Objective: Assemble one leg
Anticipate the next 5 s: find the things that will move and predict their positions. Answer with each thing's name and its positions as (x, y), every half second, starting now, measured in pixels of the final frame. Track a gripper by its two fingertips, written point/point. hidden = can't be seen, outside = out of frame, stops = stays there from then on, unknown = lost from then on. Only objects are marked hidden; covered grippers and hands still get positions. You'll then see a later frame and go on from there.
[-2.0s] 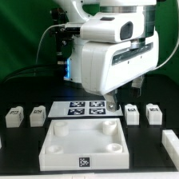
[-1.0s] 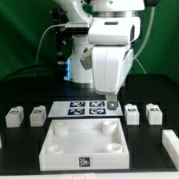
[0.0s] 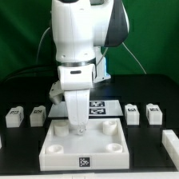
white square tabletop: (85, 144) (86, 142) (86, 142) (92, 144) (110, 150) (132, 155) stops
gripper: (81, 132)/(81, 119) (81, 127)/(81, 123) (81, 126)/(81, 125) (82, 126)/(82, 125) (106, 134)/(105, 132) (120, 137)/(120, 136) (120, 138)/(119, 136) (121, 145)/(118, 130) (120, 145)/(117, 130) (125, 135)/(127, 120) (149, 111)/(171, 103)

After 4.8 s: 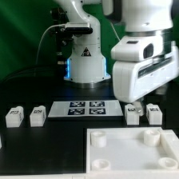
white table leg with tags: (154, 114) (154, 114) (154, 114) (154, 114) (154, 114) (154, 114) (156, 114) (157, 114) (159, 103) (162, 78) (163, 80)
gripper: (142, 114)/(155, 104) (147, 110)/(175, 104) (146, 108)/(174, 104) (144, 105)/(171, 102) (149, 107)/(176, 105) (147, 111)/(173, 108) (152, 112)/(167, 110) (154, 111)/(165, 111) (153, 106)/(165, 104) (155, 73)/(169, 71) (149, 68)/(165, 65)

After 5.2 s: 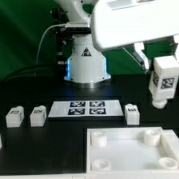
white table leg with tags: (164, 81) (158, 88) (174, 109) (171, 129) (171, 137) (168, 146) (165, 145) stops
gripper: (155, 71)/(172, 68) (147, 75)/(164, 72) (162, 96)/(177, 93) (158, 116)/(175, 113) (159, 125)/(176, 122) (155, 133)/(172, 130) (153, 135)/(175, 131) (146, 136)/outside (146, 140)/outside (152, 130)/outside (146, 143)/outside

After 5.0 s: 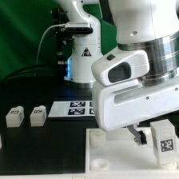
white table leg with tags: (165, 145) (166, 145) (165, 145) (167, 145) (168, 145) (168, 145) (168, 145) (168, 145) (168, 145) (168, 146) (169, 147)
gripper: (146, 143)/outside (156, 139)/(173, 134) (156, 137)/(175, 136) (162, 134)/(175, 139) (167, 133)/(173, 142) (161, 132)/outside (156, 137)/outside (153, 142)/outside (160, 139)/(177, 141) (166, 138)/(174, 146) (162, 136)/outside

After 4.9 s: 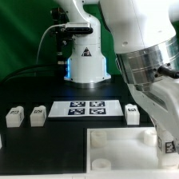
gripper: (164, 135)/(177, 149) (153, 139)/outside (152, 142)/outside (161, 141)/outside (169, 137)/(177, 146) (164, 135)/outside (153, 137)/outside (148, 143)/outside (158, 140)/(177, 142) (163, 137)/(172, 145) (166, 135)/(173, 147)

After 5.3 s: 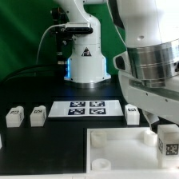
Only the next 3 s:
white square tabletop: (132, 154) (132, 154) (132, 154) (132, 154) (131, 154) (129, 155) (128, 155)
white table leg with tags: (170, 149) (170, 149) (170, 149) (169, 149) (168, 149) (166, 149) (164, 150)
gripper: (160, 133)/outside (151, 138)/outside (149, 143)/outside (159, 140)/(177, 144) (169, 136)/(170, 147) (170, 134)/(168, 150) (173, 127)/(172, 149)

